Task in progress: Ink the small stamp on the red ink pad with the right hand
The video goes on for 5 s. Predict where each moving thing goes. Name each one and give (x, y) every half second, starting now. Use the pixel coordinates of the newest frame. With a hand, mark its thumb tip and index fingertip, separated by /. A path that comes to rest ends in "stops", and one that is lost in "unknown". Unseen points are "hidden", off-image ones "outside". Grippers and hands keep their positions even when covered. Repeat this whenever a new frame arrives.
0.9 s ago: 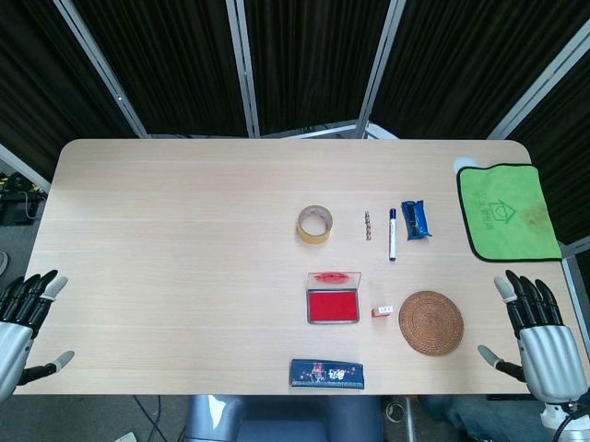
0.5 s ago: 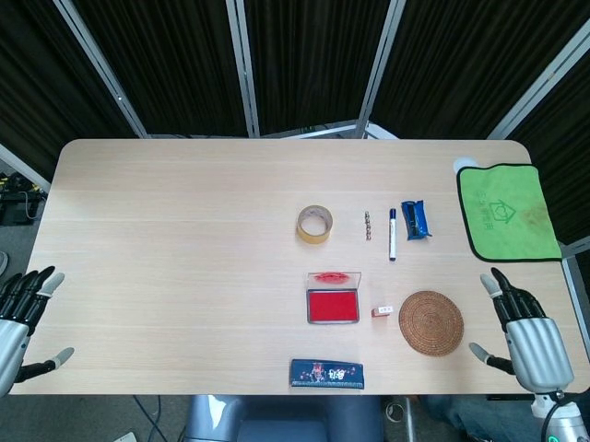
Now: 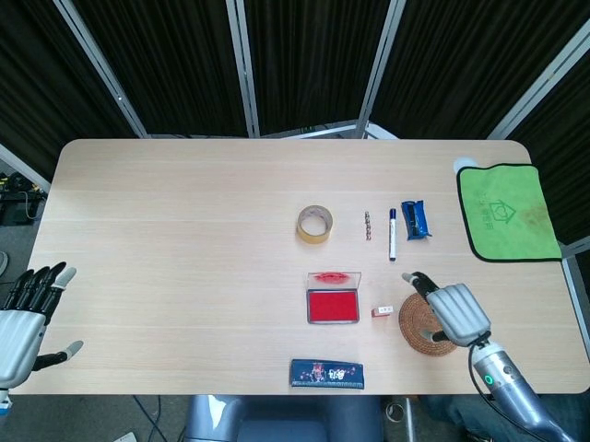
small stamp: (382, 311) (382, 311) (382, 311) (382, 311) (382, 311) (380, 308) (341, 300) (324, 303) (333, 304) stops
right robot hand: (422, 332)/(404, 275) (398, 324)/(383, 285) (387, 319)/(374, 293) (385, 318)/(375, 298) (383, 314)/(378, 304) (380, 311)/(375, 302) (341, 305)/(335, 295) (324, 308)/(316, 296) (331, 308)/(324, 297) stops

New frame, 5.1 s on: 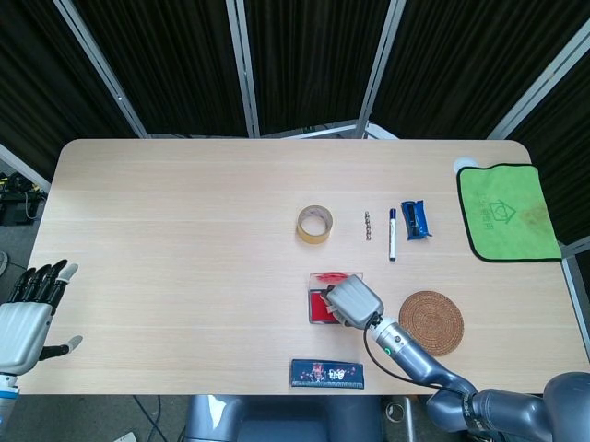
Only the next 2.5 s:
small stamp: (336, 307) (360, 290) (382, 292) stops
right robot hand: (334, 311)/(327, 300) (359, 296)/(354, 285) (381, 297)/(378, 287) (383, 299)/(378, 289) (382, 300)/(376, 289) (384, 303)/(374, 286)

